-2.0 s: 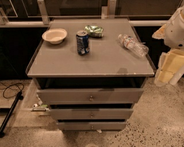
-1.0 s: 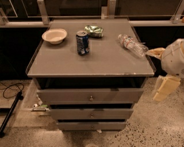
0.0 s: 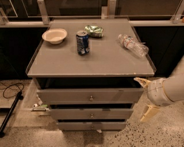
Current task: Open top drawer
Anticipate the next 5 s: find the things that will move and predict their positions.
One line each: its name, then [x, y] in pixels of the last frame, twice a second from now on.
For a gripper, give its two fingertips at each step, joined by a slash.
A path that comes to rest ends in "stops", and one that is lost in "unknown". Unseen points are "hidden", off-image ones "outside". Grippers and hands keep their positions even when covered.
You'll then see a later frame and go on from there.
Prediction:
gray wooden drawer with knob: [90, 81] [90, 81] [90, 81] [90, 81] [90, 81] [90, 81] [90, 81] [90, 82] [90, 83] [90, 84] [90, 86]
white robot gripper with yellow fingers: [134, 79]/[141, 121] [133, 79]/[140, 121] [131, 81]/[135, 120] [127, 82]/[129, 118] [122, 80]/[122, 114] [119, 79]/[119, 112] [117, 79]/[118, 111] [116, 82]/[115, 104] [115, 86]/[115, 102] [115, 90]/[115, 102] [116, 92]/[115, 104]

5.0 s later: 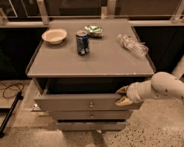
gray wooden drawer with knob: [90, 86] [90, 86] [90, 86] [90, 86] [90, 88] [90, 90] [90, 91] [90, 92] stops
white robot gripper with yellow fingers: [116, 92]/[115, 104] [115, 92]/[115, 103] [115, 92]/[114, 103] [115, 90]/[115, 104] [118, 94]/[118, 105] [119, 96]/[119, 108] [119, 98]/[119, 109] [120, 99]/[120, 110] [120, 99]/[120, 110] [121, 98]/[121, 114] [124, 94]/[125, 125]

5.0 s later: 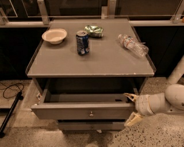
gray wooden drawer with knob: [90, 92] [90, 93] [90, 96] [90, 98] [90, 100] [90, 100] [90, 100] [90, 102] [90, 105] [90, 107] [90, 108]
white robot gripper with yellow fingers: [124, 94]/[125, 125] [124, 97]/[123, 120] [124, 102]/[123, 121] [125, 107]/[124, 121] [125, 110]/[125, 123] [125, 110]/[125, 123] [125, 110]/[125, 123] [126, 113]/[126, 126] [128, 117]/[128, 131] [129, 120]/[129, 134] [130, 121]/[130, 135]

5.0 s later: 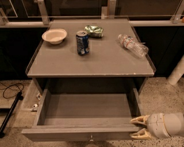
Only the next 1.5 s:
white robot gripper with yellow fingers: [130, 121]/[130, 135] [131, 123]/[131, 137] [131, 124]/[131, 138] [133, 113]/[138, 145]

